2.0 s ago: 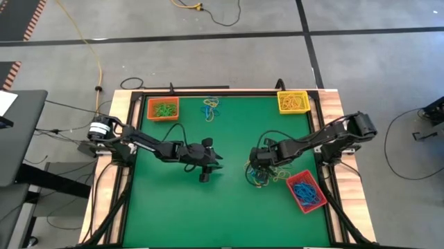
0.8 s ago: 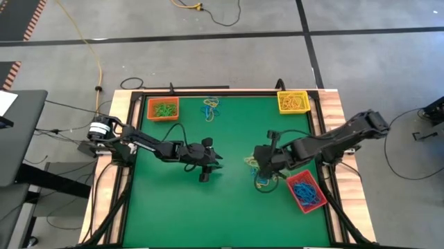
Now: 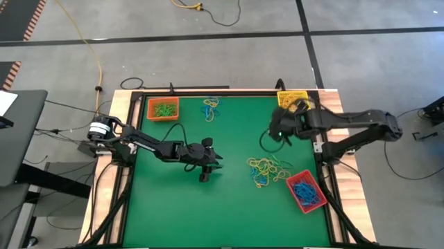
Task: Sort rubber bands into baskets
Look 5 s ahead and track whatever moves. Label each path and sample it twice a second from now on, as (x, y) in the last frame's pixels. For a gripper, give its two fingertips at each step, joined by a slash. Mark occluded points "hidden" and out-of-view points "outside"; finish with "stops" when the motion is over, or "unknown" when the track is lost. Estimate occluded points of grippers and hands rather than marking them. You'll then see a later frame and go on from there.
robot's right gripper: (280, 114)/(280, 114) (296, 91)/(297, 91) (298, 84)/(298, 83) (293, 94)/(294, 94) (293, 97)/(296, 95) (289, 101)/(297, 95) (268, 134)/(271, 127) (257, 160)/(258, 153) (258, 165)/(260, 159) (259, 161)/(259, 158) (255, 167)/(256, 164)

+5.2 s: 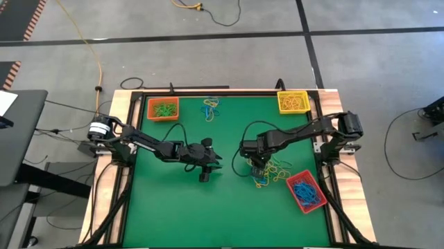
yellow rubber band: (262, 165) (262, 165) (262, 165) (262, 165) hidden hidden (258, 167) hidden hidden hidden (251, 165)
robot's left gripper: (222, 160)/(221, 167) (222, 160)/(221, 167) (222, 160)/(221, 167) (223, 159)/(222, 167) (223, 159)/(223, 167) (223, 159)/(223, 167) (226, 158)/(226, 166) (234, 158)/(233, 166) (246, 164)/(245, 172) (254, 161)/(254, 168) (253, 166)/(253, 167)
robot's right gripper: (256, 166)/(257, 162) (254, 168)/(256, 164) (256, 164)/(256, 164) (256, 160)/(256, 159) (261, 169)/(262, 164) (261, 163)/(261, 163) (258, 162)/(258, 162) (253, 168)/(253, 168) (250, 171)/(250, 171) (250, 172)/(250, 172) (255, 172)/(254, 171)

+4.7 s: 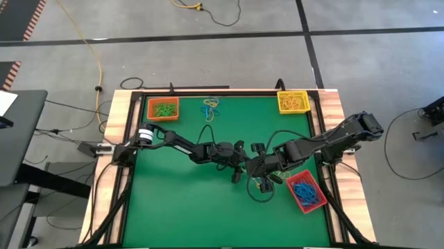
yellow rubber band: hidden (251, 165) (252, 158) (251, 155) hidden hidden hidden hidden hidden (292, 101) (292, 102)
robot's left gripper: (255, 163)/(254, 169) (252, 164)/(252, 164) (251, 150)/(251, 150) (251, 150)/(251, 150) (251, 152)/(251, 152) (248, 154)/(248, 154) (243, 151)/(243, 154) (228, 144)/(228, 152) (225, 157)/(225, 165) (224, 170)/(224, 179) (224, 170)/(224, 179)
robot's right gripper: (250, 172)/(250, 172) (259, 175)/(259, 173) (261, 174)/(261, 166) (252, 165)/(254, 155) (245, 158)/(248, 150) (245, 153)/(245, 152) (251, 146)/(251, 146) (258, 131)/(258, 131) (273, 106)/(273, 106) (293, 89)/(294, 89) (294, 96)/(295, 96)

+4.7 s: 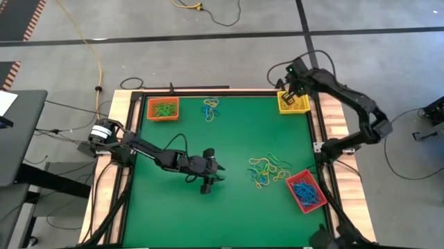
robot's left gripper: (224, 170)/(224, 179) (224, 170)/(224, 179) (224, 170)/(223, 179) (224, 170)/(223, 179) (225, 170)/(224, 179) (229, 163)/(229, 172) (237, 160)/(235, 169) (248, 170)/(245, 178) (253, 175)/(250, 182) (245, 178)/(245, 178) (226, 159)/(226, 159)
robot's right gripper: (295, 90)/(296, 90) (296, 101)/(296, 101) (295, 103)/(299, 100) (289, 100)/(297, 95) (276, 126)/(281, 118) (260, 146)/(263, 137) (253, 151)/(256, 141) (258, 157)/(260, 146) (262, 157)/(265, 146) stops

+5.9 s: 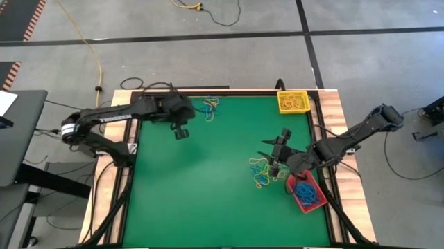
blue rubber band: (207, 111) (207, 111) (207, 111) (207, 111) (207, 111) (207, 111) (207, 111) hidden hidden (211, 115) (214, 121)
blue rubber band: (210, 111) (210, 111) (210, 111) (210, 111) (210, 111) (210, 111) (210, 111) hidden hidden (212, 116) (214, 120)
robot's left gripper: (188, 118)/(188, 118) (172, 109)/(172, 109) (167, 107)/(167, 107) (165, 106)/(168, 108) (182, 104)/(185, 108) (197, 112)/(199, 115) (205, 113)/(207, 117) (207, 116)/(210, 120) (207, 112)/(209, 114) (208, 117)/(208, 117) (216, 121)/(216, 121)
robot's right gripper: (258, 152)/(262, 142) (258, 151)/(261, 140) (258, 151)/(261, 141) (258, 151)/(261, 141) (258, 151)/(261, 141) (257, 152)/(261, 141) (257, 151)/(261, 141) (257, 152)/(261, 142) (257, 153)/(260, 142) (257, 153)/(260, 142) (246, 155)/(249, 145)

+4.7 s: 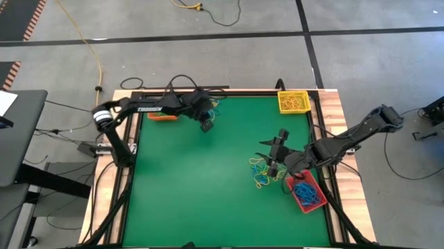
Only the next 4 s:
blue rubber band: (211, 115) (215, 125) (220, 136) (224, 145) (228, 151) (234, 154) (246, 160) hidden (301, 189)
blue rubber band: (212, 116) (215, 123) (219, 130) (221, 136) hidden (221, 136) stops
robot's left gripper: (210, 117)/(210, 117) (219, 127)/(219, 127) (223, 140)/(223, 140) (226, 150)/(226, 150) (229, 156)/(229, 156) (228, 156)/(228, 156) (225, 155)/(223, 160) (218, 160)/(216, 166) (214, 159)/(213, 164)
robot's right gripper: (256, 153)/(260, 143) (238, 156)/(241, 146) (228, 155)/(230, 144) (226, 154)/(229, 143) (226, 154)/(227, 149) (229, 156)/(229, 155) (240, 158)/(240, 158) (274, 175)/(274, 174) (305, 188)/(305, 188)

